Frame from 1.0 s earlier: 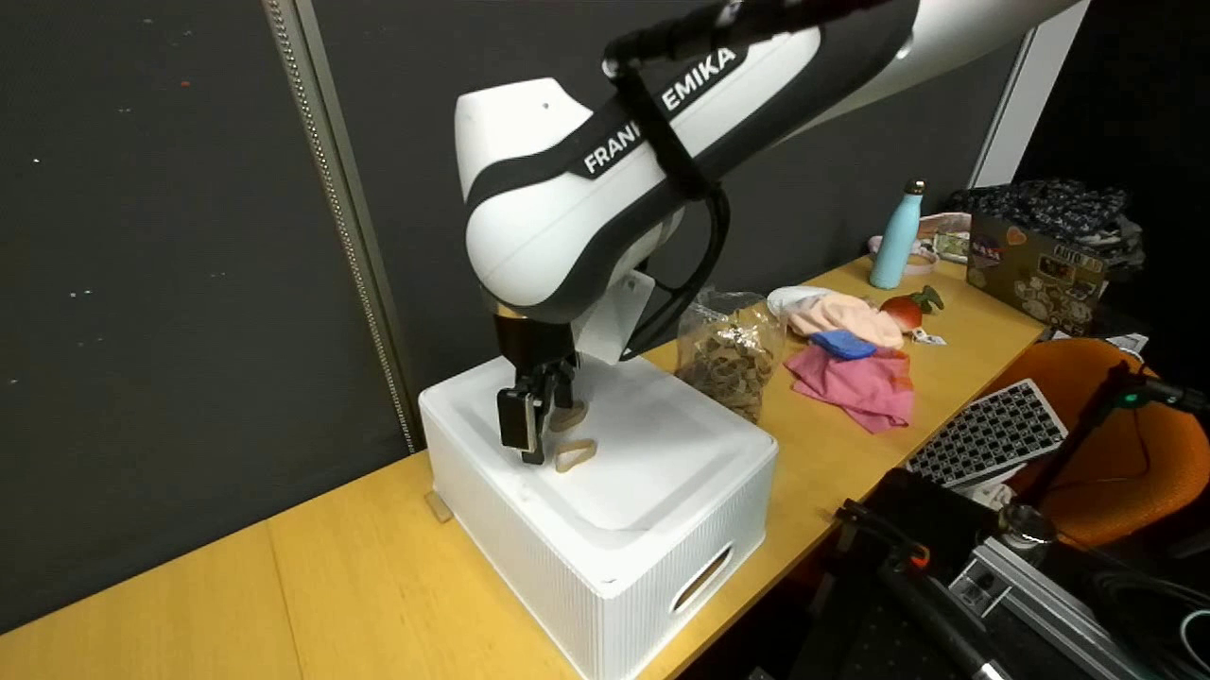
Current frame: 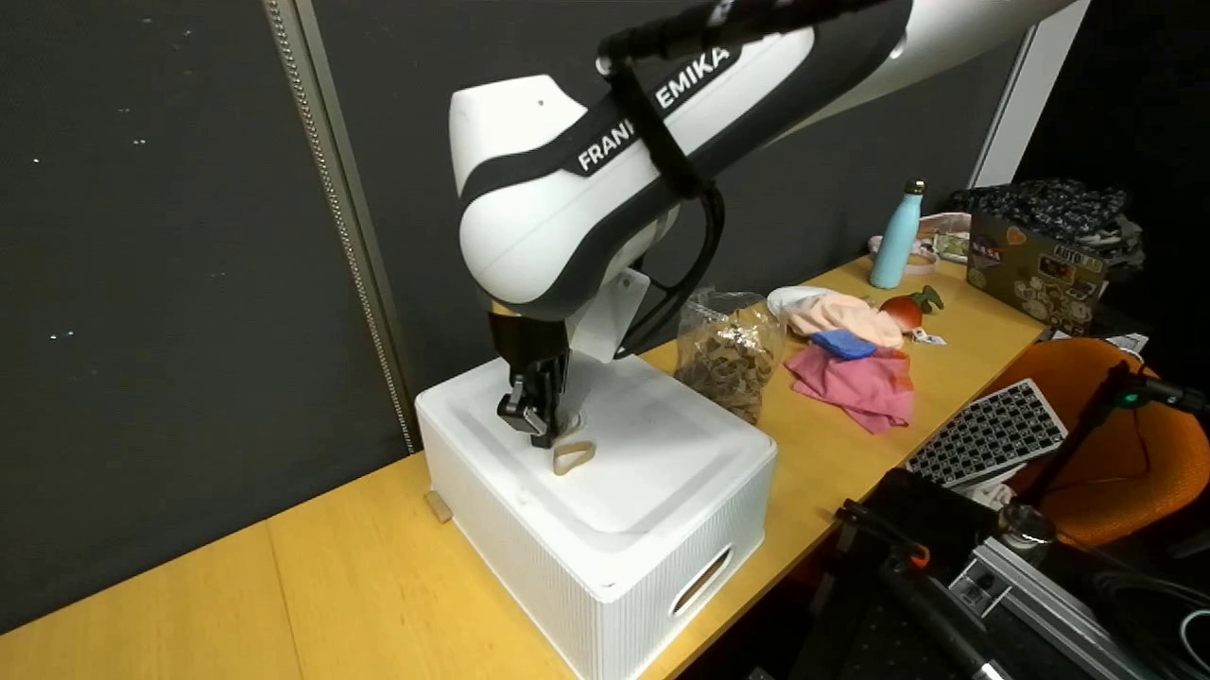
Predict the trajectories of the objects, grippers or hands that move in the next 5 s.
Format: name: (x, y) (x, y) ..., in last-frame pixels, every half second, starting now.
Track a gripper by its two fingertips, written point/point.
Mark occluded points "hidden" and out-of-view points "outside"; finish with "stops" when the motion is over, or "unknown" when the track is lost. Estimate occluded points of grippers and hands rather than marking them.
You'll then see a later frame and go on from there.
tan rubber band: (562, 427) (559, 427) (548, 434) (562, 449) (570, 451) (572, 451) (575, 451) (601, 411) (641, 342) (680, 274) (724, 275)
tan rubber band: (575, 455) (575, 455) (575, 455) (575, 455) (575, 455) (575, 455) (576, 455) (601, 415) (643, 347) (684, 279) (727, 280)
gripper: (550, 429)/(543, 442) (542, 420)/(541, 421) (528, 423)/(528, 424) (544, 452)/(544, 453) (562, 434)/(549, 457) (572, 429)/(550, 470) (579, 442)/(562, 475) (574, 460)/(574, 462) (575, 414)/(574, 415) (657, 276)/(656, 277) (736, 284)/(735, 284)

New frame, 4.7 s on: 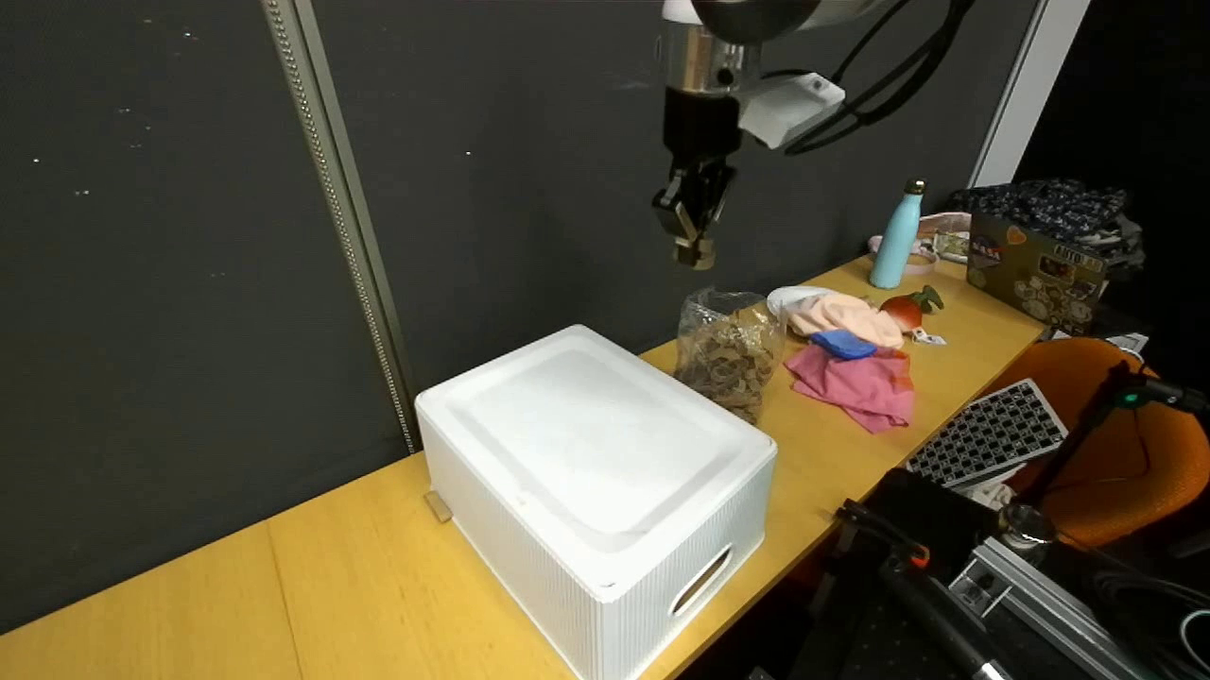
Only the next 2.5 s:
tan rubber band: (694, 251) (739, 287) (749, 303) (742, 316) (739, 334) (739, 334)
tan rubber band: (698, 257) (742, 292) (751, 309) (744, 322) (743, 340) (743, 340)
gripper: (691, 260)/(690, 261) (749, 299)/(748, 300) (753, 312)/(752, 313) (745, 316)/(734, 324) (764, 286)/(731, 310) (808, 240)/(764, 267)

